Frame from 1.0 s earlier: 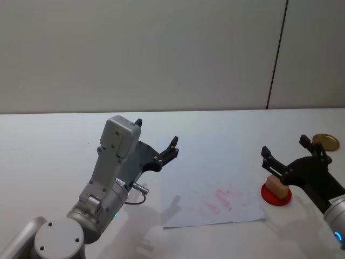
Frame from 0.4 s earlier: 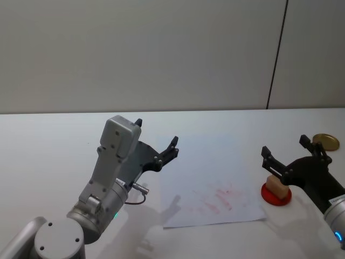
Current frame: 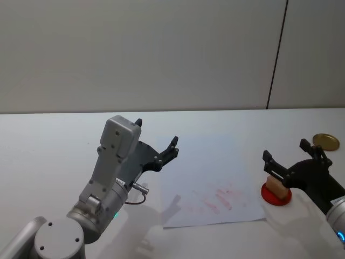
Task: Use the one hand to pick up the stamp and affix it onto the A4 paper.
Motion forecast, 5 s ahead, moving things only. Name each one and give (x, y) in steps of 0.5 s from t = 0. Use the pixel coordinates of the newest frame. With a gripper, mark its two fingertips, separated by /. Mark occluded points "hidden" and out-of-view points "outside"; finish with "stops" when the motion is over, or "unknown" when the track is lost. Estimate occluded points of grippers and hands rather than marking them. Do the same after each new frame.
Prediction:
wooden block stamp: (278, 187) (278, 187) (278, 187) (278, 187) (278, 185) (279, 182) (269, 169) (252, 159) (243, 167) (239, 174) (238, 173)
robot's right gripper: (265, 155)/(300, 143) (268, 169)/(299, 156) (269, 184)/(297, 168) (270, 188)/(295, 173) (274, 188)/(288, 179) (277, 187)/(282, 183) (270, 168)/(276, 165) (251, 161)/(256, 157) (242, 168)/(247, 164) (236, 177)/(241, 173) (234, 179)/(239, 175)

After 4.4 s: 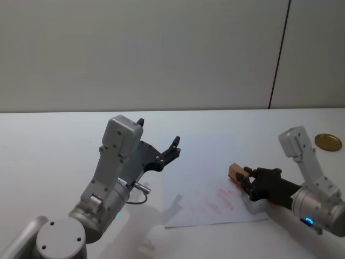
wooden block stamp: (239, 174) (238, 173) (238, 172) (239, 165) (254, 150) (267, 160) (276, 173) (281, 183) (284, 188) stops
robot's right gripper: (236, 176)/(242, 172) (234, 179)/(239, 175) (233, 180)/(239, 176) (237, 165)/(242, 161) (253, 149)/(259, 145) (267, 162)/(273, 158) (276, 175)/(282, 172) (281, 185)/(286, 181) (280, 192)/(287, 188) (273, 191)/(293, 180) (272, 174)/(300, 158)

